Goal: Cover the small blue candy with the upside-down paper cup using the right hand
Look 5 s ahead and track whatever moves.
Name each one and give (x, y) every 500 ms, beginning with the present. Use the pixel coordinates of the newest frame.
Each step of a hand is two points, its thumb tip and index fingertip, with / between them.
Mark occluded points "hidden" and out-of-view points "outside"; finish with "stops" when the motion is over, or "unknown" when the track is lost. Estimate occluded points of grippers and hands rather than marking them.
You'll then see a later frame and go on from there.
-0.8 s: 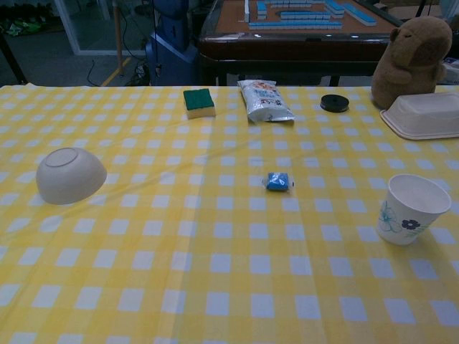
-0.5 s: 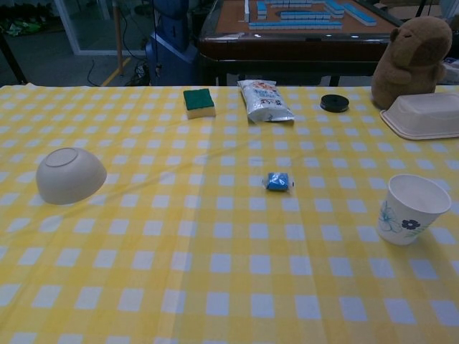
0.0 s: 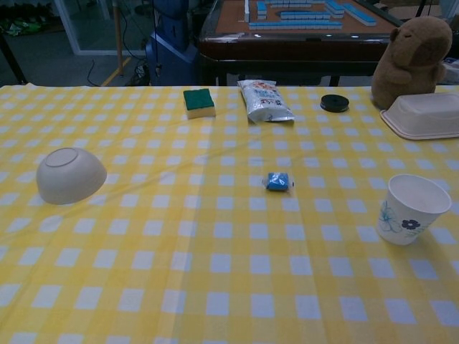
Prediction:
white floral paper cup: (410, 209) (409, 209) (408, 208) (407, 208) (405, 200) (384, 178) (360, 180) (342, 175) (336, 172) stops
right robot hand: outside outside (432, 219)/(380, 163) (419, 224)/(379, 178) (413, 214)/(392, 180) (399, 184)/(380, 150) (405, 180)/(369, 120) (406, 175)/(368, 124) (378, 173)/(341, 134) (355, 178)/(318, 144) (349, 185)/(311, 154)

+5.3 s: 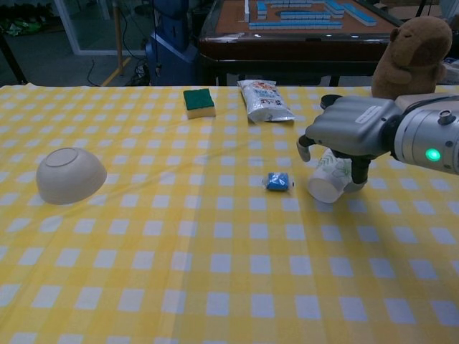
white floral paper cup: (336, 173) (330, 166) (321, 154) (281, 135) (273, 136) (268, 156) (276, 161) (274, 168) (278, 170) stops
right robot hand: (345, 188)/(306, 160) (336, 183)/(307, 155) (325, 171)/(307, 143) (288, 142)/(278, 109) (280, 138)/(275, 109) (277, 155)/(272, 126) (285, 160)/(281, 134) (288, 164)/(278, 136) (310, 160)/(297, 132) (430, 142)/(418, 110) outside

